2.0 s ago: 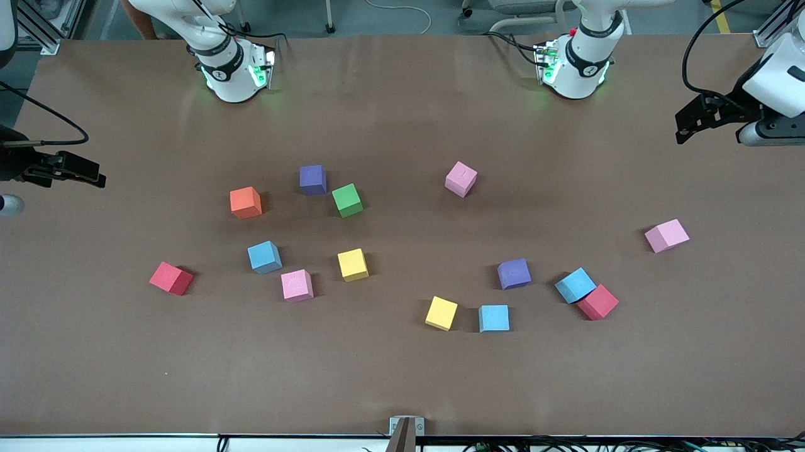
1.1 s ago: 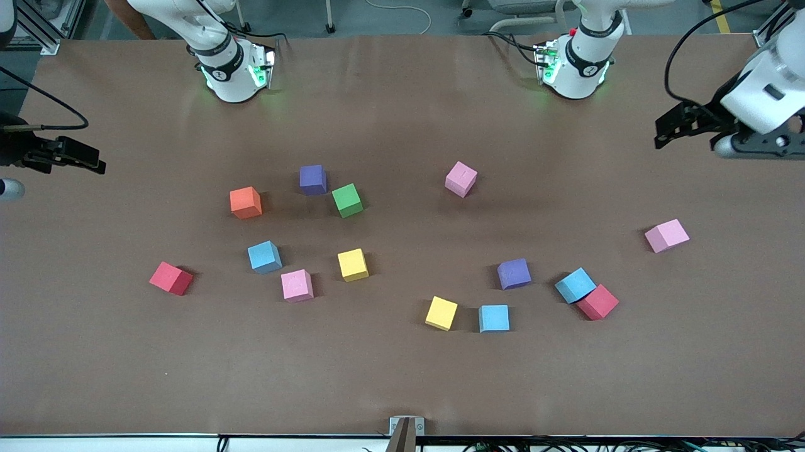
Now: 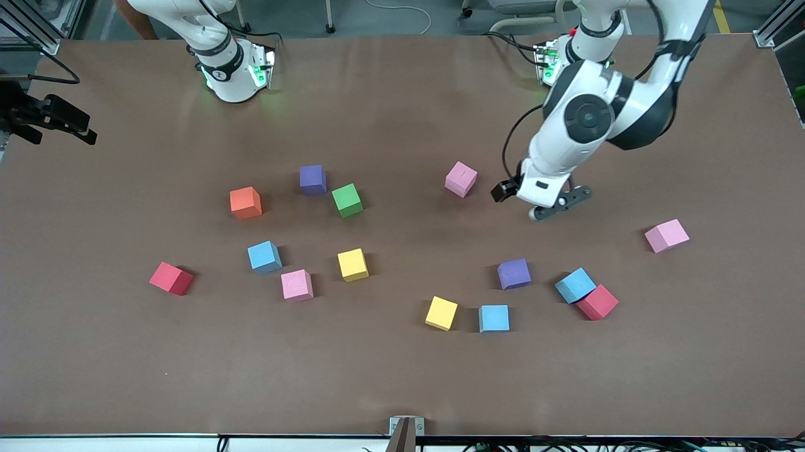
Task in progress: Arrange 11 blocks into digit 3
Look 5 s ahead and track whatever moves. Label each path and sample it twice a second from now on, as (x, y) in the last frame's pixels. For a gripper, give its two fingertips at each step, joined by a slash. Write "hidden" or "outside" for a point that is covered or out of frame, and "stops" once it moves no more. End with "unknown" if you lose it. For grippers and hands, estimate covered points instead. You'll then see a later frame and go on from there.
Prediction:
pink cube: (460, 180) (460, 180) (460, 180) (459, 182) (439, 182) (412, 180) (410, 178) (408, 177) stops
robot's left gripper: (501, 198)/(534, 182) (465, 198)/(486, 174) (458, 190)/(475, 165) (450, 188)/(466, 167) (431, 180)/(446, 169) (402, 173)/(419, 169) (400, 171)/(417, 171) (398, 169)/(416, 170) (397, 171)/(415, 171) (394, 172)/(412, 172) (389, 171)/(417, 171)
robot's right gripper: (43, 140)/(93, 140) (29, 130)/(82, 131) (28, 131)/(82, 130) (40, 131)/(94, 128) (42, 131)/(94, 128) (42, 131)/(94, 128) (37, 131)/(89, 128) (36, 131)/(88, 129) (31, 131)/(85, 129) (32, 133)/(85, 132) (52, 177)/(104, 177)

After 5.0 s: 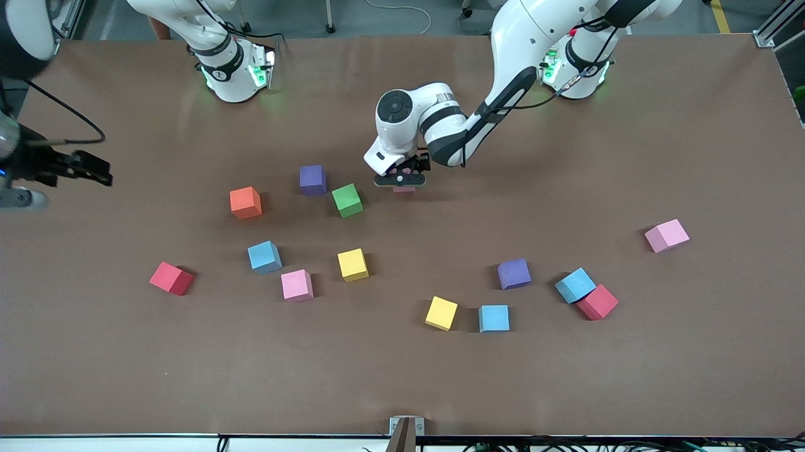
green cube: (347, 201) (347, 201) (347, 201) (347, 201) (347, 201) (347, 201) (348, 201) (352, 199) (367, 187) (372, 184) (375, 182)
purple cube: (513, 274) (513, 274) (513, 274) (513, 274) (514, 274) (514, 275) (513, 274) (503, 265) (475, 221) (455, 196) (445, 180)
robot's left gripper: (388, 171)/(418, 170) (386, 173)/(419, 171) (438, 223)/(474, 215) (499, 261)/(535, 256) (505, 276)/(539, 273) (502, 275)/(534, 271) (504, 274)/(528, 271) (496, 266)/(514, 258) (471, 224)/(485, 211) (451, 203)/(458, 187) (446, 187)/(447, 170)
robot's right gripper: (58, 182)/(109, 182) (159, 194)/(199, 210) (256, 190)/(280, 216) (319, 175)/(337, 201) (328, 176)/(344, 201) (331, 187)/(347, 212) (336, 194)/(345, 210) (342, 192)/(347, 207) (358, 179)/(361, 194) (362, 175)/(365, 191) (368, 173)/(370, 188)

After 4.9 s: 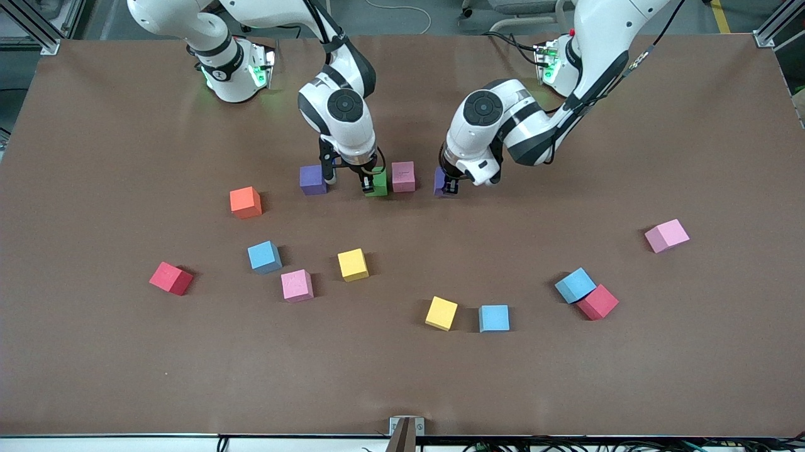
purple cube: (447, 181) (441, 178) (439, 177) (435, 176) (432, 176) (430, 176) stops
robot's left gripper: (446, 188)/(448, 171) (442, 185)/(441, 167) (441, 183)/(439, 166) (437, 180)/(436, 163) (436, 184)/(436, 167) (431, 179)/(431, 163) (430, 181)/(429, 164) (428, 182)/(427, 165) (427, 181)/(426, 164) (426, 181)/(426, 164) (427, 189)/(428, 160)
robot's right gripper: (366, 173)/(369, 189) (369, 172)/(372, 187) (370, 172)/(373, 187) (370, 172)/(373, 187) (371, 172)/(374, 187) (371, 172)/(374, 187) (373, 172)/(375, 187) (372, 169)/(376, 190) (371, 165)/(376, 193) (370, 163)/(375, 191) (341, 160)/(360, 185)

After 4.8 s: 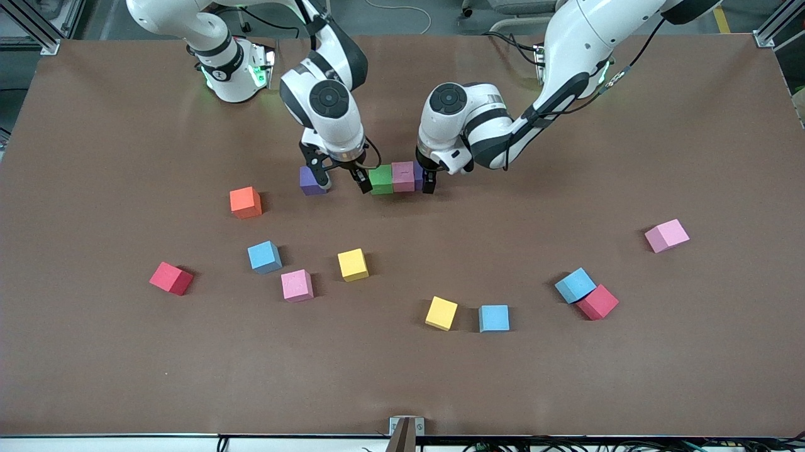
purple cube: (313, 180) (313, 180) (313, 180) (313, 180) (313, 181) (315, 184) (323, 190) (350, 201) (367, 208) (377, 210) (379, 206)
robot's left gripper: (426, 187)/(426, 159) (426, 194)/(427, 165) (424, 202)/(426, 171) (461, 242)/(467, 209) (503, 291)/(520, 260) (554, 308)/(581, 283) (581, 291)/(611, 273) (576, 282)/(605, 265) (566, 286)/(595, 269) (567, 290)/(594, 273) (566, 291)/(590, 275)
robot's right gripper: (350, 160)/(364, 188) (317, 163)/(346, 178) (302, 167)/(333, 173) (295, 174)/(326, 177) (293, 179)/(324, 181) (300, 183)/(320, 185) (310, 191)/(330, 192) (337, 201)/(359, 201) (360, 216)/(381, 216) (367, 214)/(387, 213) (368, 211)/(388, 210)

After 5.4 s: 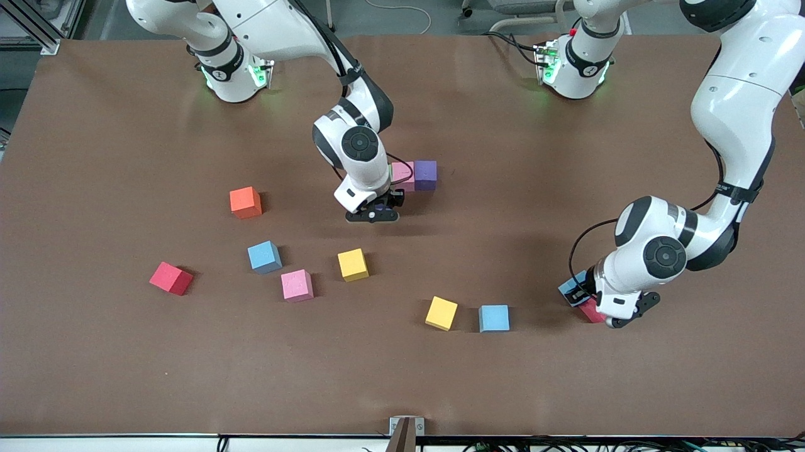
light blue cube: (577, 288) (581, 289) (580, 286) (561, 282) (549, 278) (537, 275) (524, 273) (512, 269) (501, 266) (479, 264) (459, 266)
robot's left gripper: (572, 292)/(589, 281) (575, 293)/(593, 282) (575, 294)/(593, 281) (557, 290)/(574, 275) (547, 287)/(562, 271) (535, 284)/(549, 268) (521, 281)/(534, 264) (508, 277)/(521, 260) (500, 274)/(512, 257) (477, 271)/(489, 253) (452, 275)/(462, 256)
robot's right gripper: (370, 209)/(390, 208) (370, 208)/(390, 207) (371, 205)/(390, 205) (371, 203)/(391, 203) (372, 203)/(391, 203) (372, 203)/(391, 203) (367, 201)/(395, 201) (365, 201)/(396, 200) (362, 201)/(395, 200) (330, 209)/(365, 212) (298, 220)/(332, 229)

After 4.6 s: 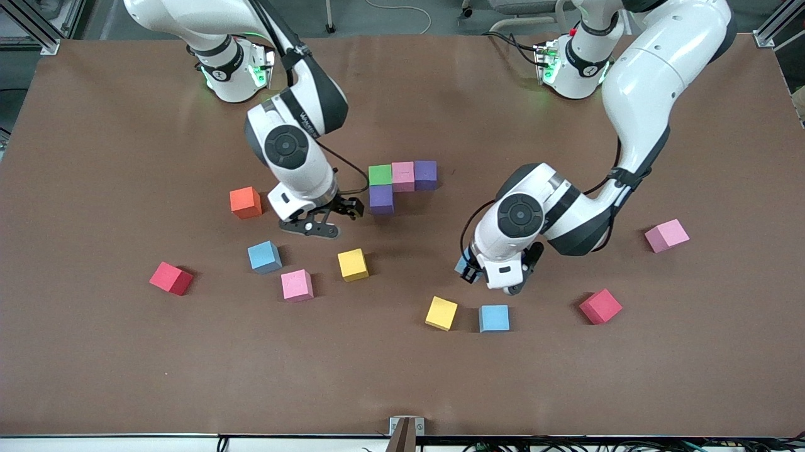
light blue cube: (472, 264) (454, 267) (453, 271) (456, 273) (457, 274) (458, 275) (460, 277) stops
yellow cube: (352, 265) (352, 265) (352, 265) (352, 265) (352, 265) (353, 265) (364, 262) (387, 245) (381, 236) (380, 231) (381, 227)
robot's left gripper: (470, 271)/(481, 252) (449, 275)/(459, 256) (450, 277)/(459, 258) (454, 280)/(463, 261) (456, 281)/(466, 262) (456, 281)/(466, 262) (459, 283)/(469, 264) stops
robot's right gripper: (319, 211)/(354, 216) (298, 219)/(331, 232) (331, 229)/(347, 259) (346, 245)/(354, 278) (346, 250)/(356, 282) (345, 255)/(355, 281) (351, 257)/(367, 268) (375, 243)/(394, 243) (366, 235)/(385, 234) (367, 230)/(387, 229) (368, 226)/(387, 226)

